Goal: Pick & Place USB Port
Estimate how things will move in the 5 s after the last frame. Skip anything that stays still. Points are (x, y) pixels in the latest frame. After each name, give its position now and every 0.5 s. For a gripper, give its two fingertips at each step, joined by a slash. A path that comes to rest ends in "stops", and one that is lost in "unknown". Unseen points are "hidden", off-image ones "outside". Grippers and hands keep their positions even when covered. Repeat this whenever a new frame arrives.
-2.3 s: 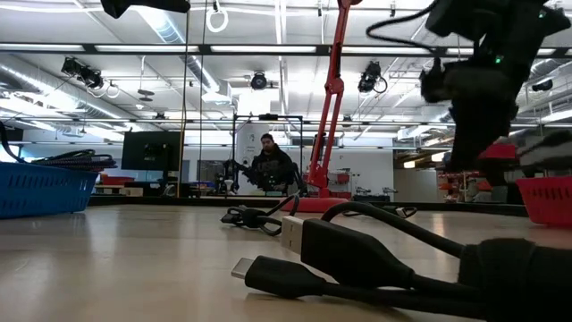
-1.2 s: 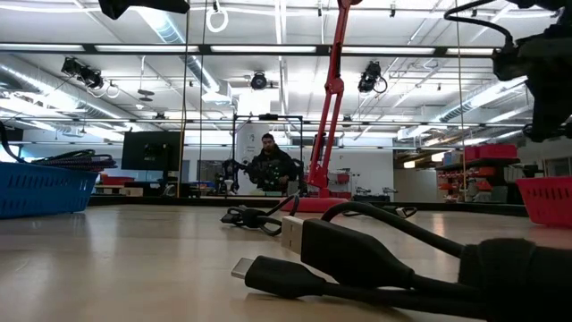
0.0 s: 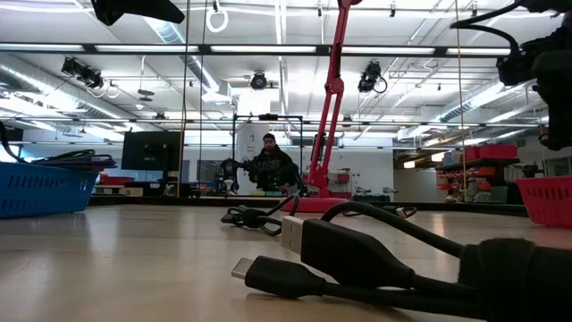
black bundled cable: (568, 140) (552, 181) stops
thin black coiled cable: (380, 212) (380, 212) (380, 212) (380, 212) (381, 212) (384, 211) (386, 211) (411, 136) (502, 102) (539, 105) (560, 129)
robot's right gripper: (557, 149)/(557, 149) (554, 147)/(556, 149) (447, 101)/(449, 106) (397, 140)/(406, 146) (380, 194)/(391, 197) (375, 215)/(387, 217) (381, 222)/(382, 222) (402, 141)/(402, 142) (501, 105)/(501, 106) (552, 104)/(552, 105) outside

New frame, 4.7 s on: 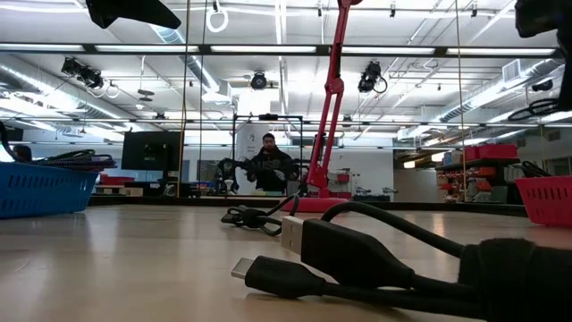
thin black coiled cable: (554, 106) (564, 145) (564, 165) (557, 174) stops
black looped cable: (263, 217) (263, 217) (263, 217) (263, 217) (263, 217) (263, 217) (263, 217) (263, 217) (265, 218) (275, 219) (277, 220)
robot's left gripper: (180, 25)/outside (179, 25)/outside (179, 25)/outside (179, 25)/outside (181, 24)/outside (181, 24)/outside (181, 25)/outside (184, 44)/(190, 24) stops
robot's right gripper: (568, 107)/(568, 108) outside outside outside (521, 107)/(520, 117) (409, 91)/(407, 109) (332, 160)/(335, 175) (310, 171)/(315, 185) (294, 201)/(300, 215) (273, 186)/(280, 201) (284, 201)/(292, 214)

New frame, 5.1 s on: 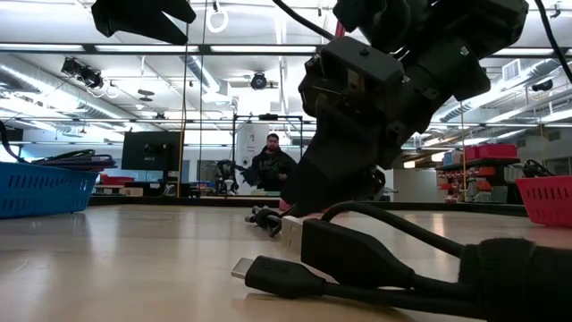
black looped cable: (277, 220) (271, 221) (238, 177) (316, 119) (476, 64) (536, 84) (569, 143) hidden hidden hidden hidden
robot's left gripper: (187, 42)/(194, 22) (187, 42)/(194, 22) (187, 42)/(194, 22) (185, 43)/(191, 22) (182, 44)/(187, 21) (181, 44)/(187, 21) (180, 43)/(186, 20) (180, 43)/(186, 20) (180, 44)/(186, 20) (187, 43)/(191, 13) (246, 100)/(224, 60)
robot's right gripper: (284, 201)/(292, 215) (301, 216)/(303, 221) (276, 183)/(276, 183) (352, 117)/(352, 117) (508, 56)/(508, 56) outside outside outside outside outside (498, 6)/(493, 25)

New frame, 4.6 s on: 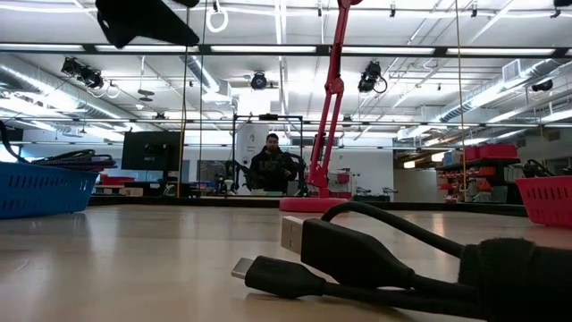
black USB cable with strap: (456, 270) (456, 270) (456, 270) (456, 270) (456, 270) (456, 268) (465, 240) (475, 212) (454, 118) (415, 9) (392, 9)
robot's left gripper: (196, 45)/(195, 10) (252, 118)/(233, 85) (275, 217)/(256, 212) (272, 239)/(250, 244) (285, 225)/(268, 221) (293, 273)/(275, 288) (309, 279)/(304, 290) (314, 281)/(313, 281) (317, 74)/(317, 72) (332, 37)/(333, 36) (335, 2)/(335, 1)
robot's right gripper: outside outside/(479, 10) outside/(462, 7) outside/(465, 9) outside/(465, 9) outside/(465, 9) outside/(465, 9) outside/(465, 9) outside/(463, 9) outside outside

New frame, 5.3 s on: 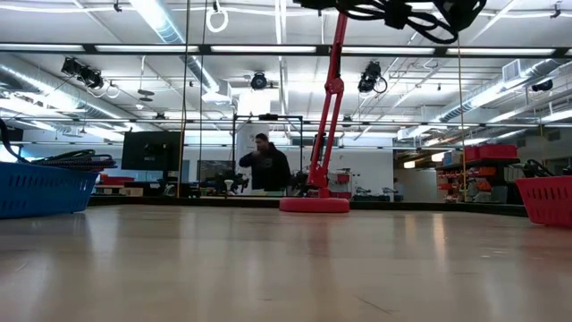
black USB cable with strap: (388, 13) (384, 1) hidden hidden (465, 5) (527, 47) (562, 81) (567, 102) (569, 115) hidden hidden
robot's left gripper: (324, 3)/(325, 3) outside outside outside (283, 7)/(286, 3) (261, 4)/outside stops
robot's right gripper: outside/(386, 3) outside/(378, 14) (362, 38)/(361, 41) (361, 30)/(361, 32) (440, 44)/(439, 46) (569, 74)/(569, 75) outside outside outside outside outside

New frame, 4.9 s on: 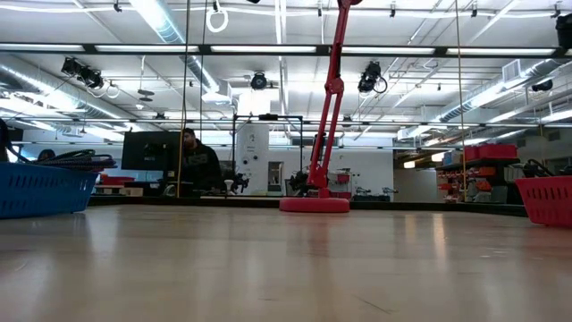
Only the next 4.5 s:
robot's left gripper: (261, 4)/outside (261, 5)/(263, 0) (262, 5)/(263, 0) (261, 5)/(263, 0) (261, 5)/(263, 1) (261, 5)/(263, 1) (261, 5)/(263, 1) (269, 13)/(271, 9) outside outside
robot's right gripper: outside outside outside outside outside outside outside (570, 128)/(570, 129) outside outside

